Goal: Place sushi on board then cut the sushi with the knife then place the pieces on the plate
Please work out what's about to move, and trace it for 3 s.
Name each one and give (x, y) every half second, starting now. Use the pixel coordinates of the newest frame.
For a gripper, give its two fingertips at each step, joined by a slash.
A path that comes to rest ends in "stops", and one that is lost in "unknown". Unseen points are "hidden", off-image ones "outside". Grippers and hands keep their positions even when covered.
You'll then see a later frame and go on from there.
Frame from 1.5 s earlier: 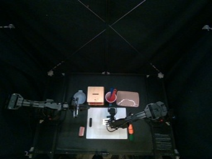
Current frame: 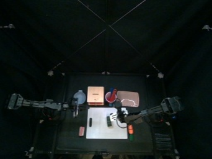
robot's right gripper: (110, 114)/(117, 112) (116, 100)/(121, 96) (118, 91)/(122, 86) (116, 89)/(118, 84) (113, 90)/(116, 85) (112, 94)/(114, 89) (112, 95)/(114, 90)

